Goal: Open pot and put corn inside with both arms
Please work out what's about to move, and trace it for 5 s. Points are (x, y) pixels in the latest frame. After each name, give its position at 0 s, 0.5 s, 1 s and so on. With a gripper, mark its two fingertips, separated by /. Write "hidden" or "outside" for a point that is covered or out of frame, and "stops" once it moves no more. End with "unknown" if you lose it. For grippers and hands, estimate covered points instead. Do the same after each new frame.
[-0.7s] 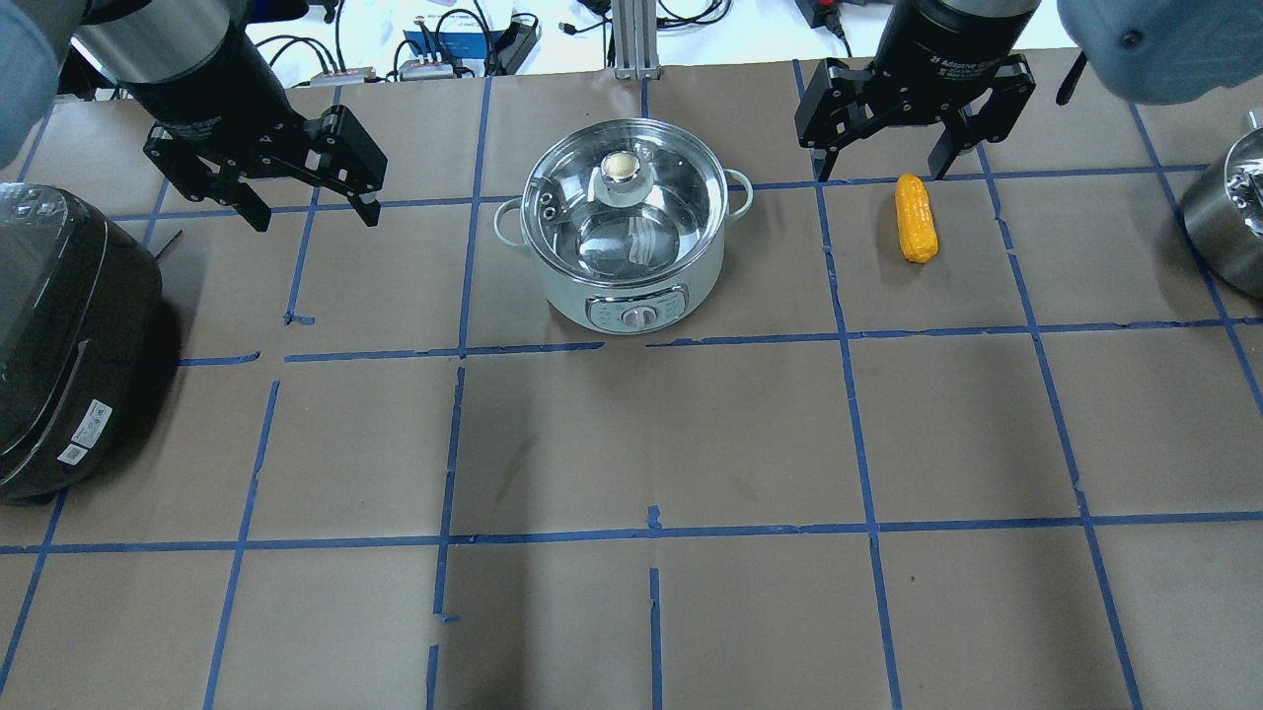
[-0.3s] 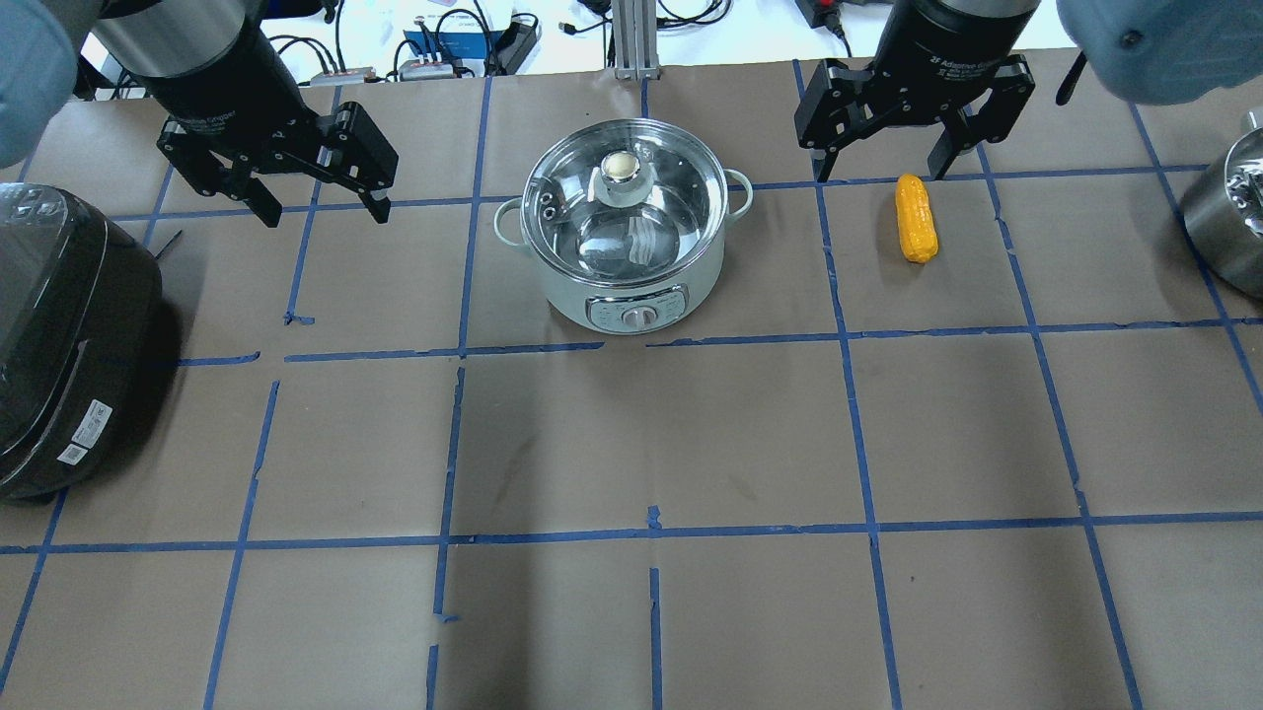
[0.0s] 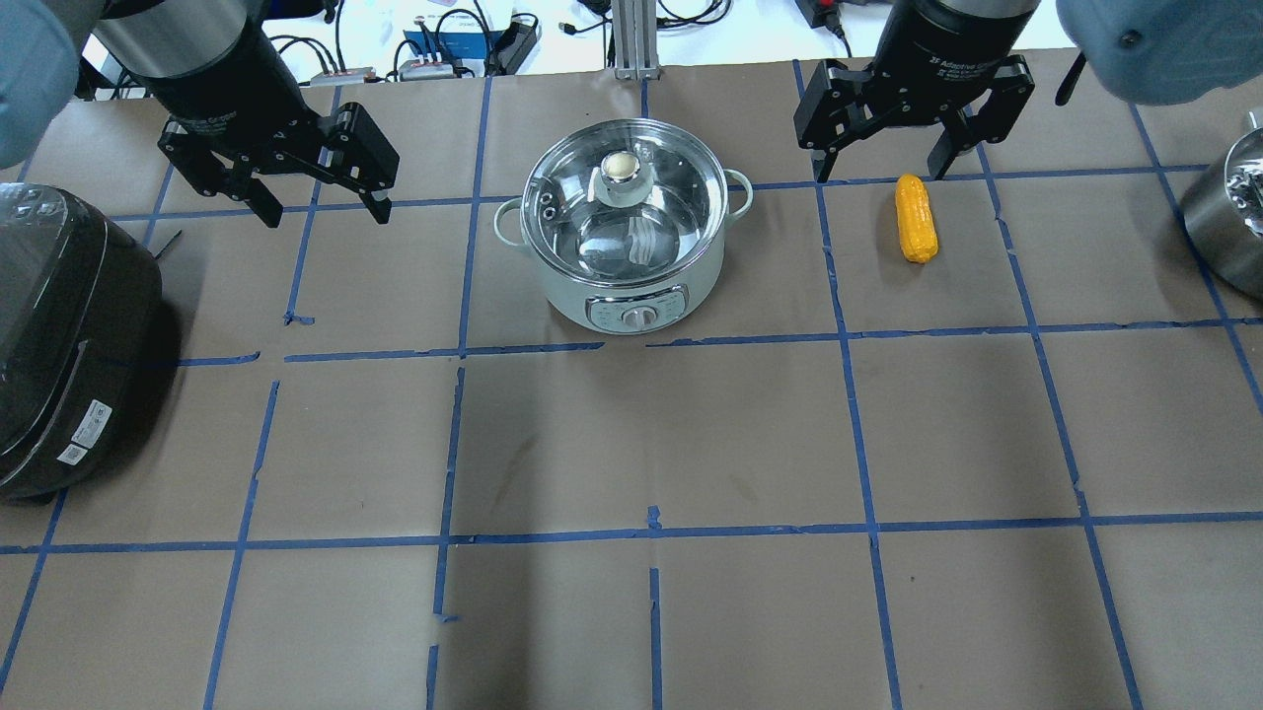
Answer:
glass pot lid: (624, 199) (624, 199) (624, 199) (624, 199) (624, 199) (624, 199) (625, 200) (585, 202) (498, 204) (411, 207) (391, 230)
yellow corn cob: (916, 219) (916, 219) (916, 219) (916, 219) (916, 219) (924, 216) (937, 194) (884, 173) (766, 185) (647, 197) (630, 210)
robot's left gripper: (285, 221)/(384, 216) (312, 195)/(409, 192) (466, 161)/(553, 156) (576, 160)/(656, 147) (593, 166)/(669, 152) (595, 172)/(667, 159) (610, 180)/(655, 172) (593, 150)/(635, 143) (451, 119)/(492, 116) (372, 173)/(408, 174) (373, 232)/(408, 234)
robot's right gripper: (823, 174)/(927, 172) (851, 175)/(955, 175) (920, 155)/(1009, 160) (917, 189)/(989, 188) (900, 211)/(959, 210) (908, 222)/(937, 221) (926, 183)/(957, 183) (847, 147)/(882, 145) (729, 163)/(761, 163) (615, 188)/(645, 189) (616, 215)/(644, 216)

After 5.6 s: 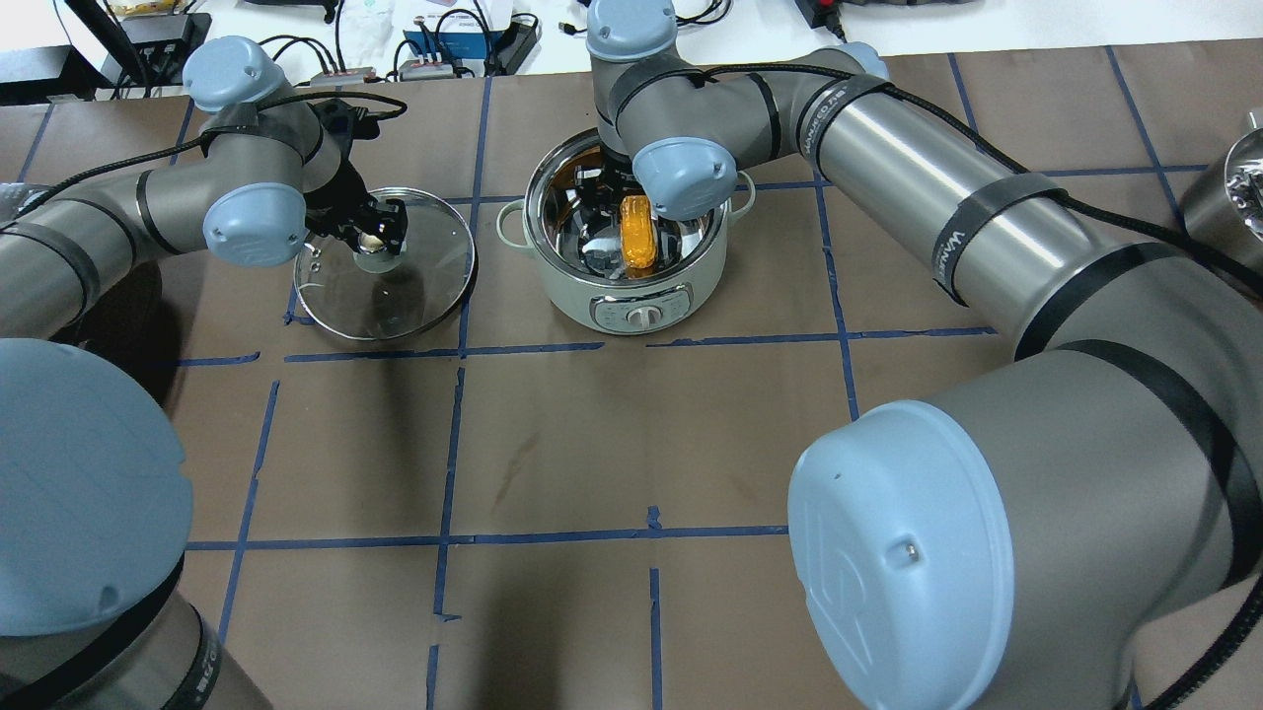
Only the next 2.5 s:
robot's left gripper: (356, 242)/(395, 244) (316, 225)/(383, 227) (285, 223)/(368, 232) (318, 214)/(410, 231) stops
robot's right gripper: (618, 207)/(671, 207) (704, 161)/(790, 164) (840, 221)/(927, 228) (842, 229)/(956, 236) stops

